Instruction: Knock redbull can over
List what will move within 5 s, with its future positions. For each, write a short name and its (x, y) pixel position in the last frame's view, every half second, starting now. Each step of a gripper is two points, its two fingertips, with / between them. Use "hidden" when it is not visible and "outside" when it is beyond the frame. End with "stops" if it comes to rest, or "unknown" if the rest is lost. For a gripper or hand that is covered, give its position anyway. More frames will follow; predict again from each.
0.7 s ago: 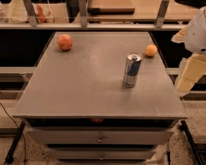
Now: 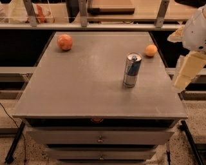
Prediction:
robot gripper: (175, 91)/(168, 39) (168, 89)/(163, 44) (161, 88)/(158, 48) (157, 90)/(158, 52) (157, 89)/(158, 52) (153, 88)/(154, 51) (150, 86)/(152, 50) (146, 86)/(147, 49) (141, 87)/(140, 51) (136, 87)/(135, 54) (130, 81)/(132, 59)

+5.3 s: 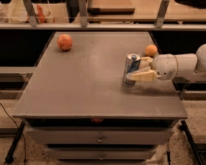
blue and silver Red Bull can: (132, 69) (135, 62) (137, 55) (124, 55) (111, 54) (106, 65) (107, 73) (110, 74) (112, 72) stops
robot gripper: (127, 76)/(130, 63) (130, 70)/(133, 57) (132, 64)/(135, 51) (124, 65)/(123, 49) (115, 65)/(110, 47) (111, 73)/(103, 59) (110, 80)/(102, 68) (114, 80)/(106, 69) (116, 79)/(108, 68) (118, 80)/(107, 65) (123, 83)/(101, 57)

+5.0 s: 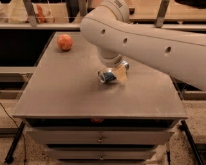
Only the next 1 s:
blue and silver Red Bull can: (113, 72) (116, 74) (119, 77)
robot gripper: (123, 83)/(101, 57) (127, 81)/(103, 52) (130, 79)/(105, 46)

